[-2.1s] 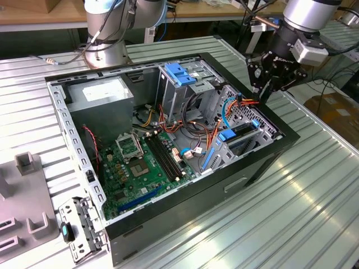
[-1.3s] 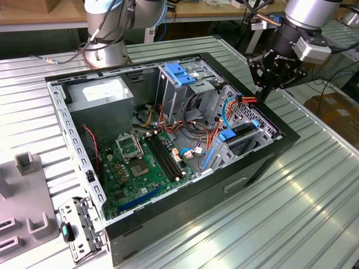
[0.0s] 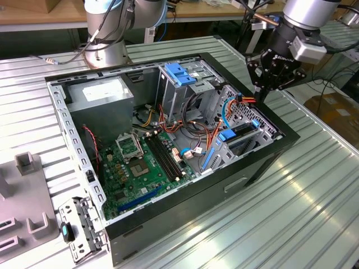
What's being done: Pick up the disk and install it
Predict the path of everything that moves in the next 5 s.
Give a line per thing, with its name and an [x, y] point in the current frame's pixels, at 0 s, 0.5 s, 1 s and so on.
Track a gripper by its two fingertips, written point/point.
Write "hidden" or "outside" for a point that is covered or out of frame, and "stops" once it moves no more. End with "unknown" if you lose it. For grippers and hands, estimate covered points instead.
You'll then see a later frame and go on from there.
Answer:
gripper: [258, 97]/[260, 98] [257, 98]/[259, 98] [255, 98]/[258, 99] [253, 99]/[256, 100] [252, 99]/[255, 100] stops

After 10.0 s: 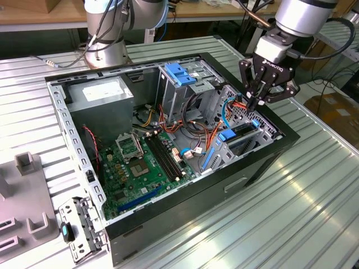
gripper: [251, 106]/[253, 108] [252, 107]/[255, 109] [252, 108]/[254, 110] [251, 109]/[253, 111] [250, 110]/[252, 112] [250, 111]/[252, 113] [251, 113]/[253, 115] [250, 113]/[252, 115] [248, 113]/[250, 115] stops

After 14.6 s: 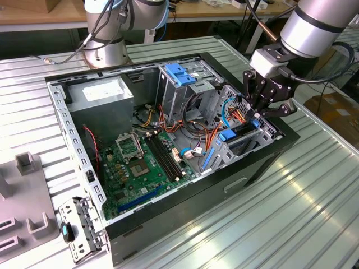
gripper: [250, 118]/[250, 118] [250, 118]/[250, 118] [250, 118]/[250, 118] [249, 118]/[249, 118] [249, 117]/[249, 118] [249, 117]/[249, 117] [248, 117]/[248, 117] [249, 114]/[249, 114] [249, 112]/[250, 113] [250, 111]/[250, 111] [250, 109]/[250, 109]

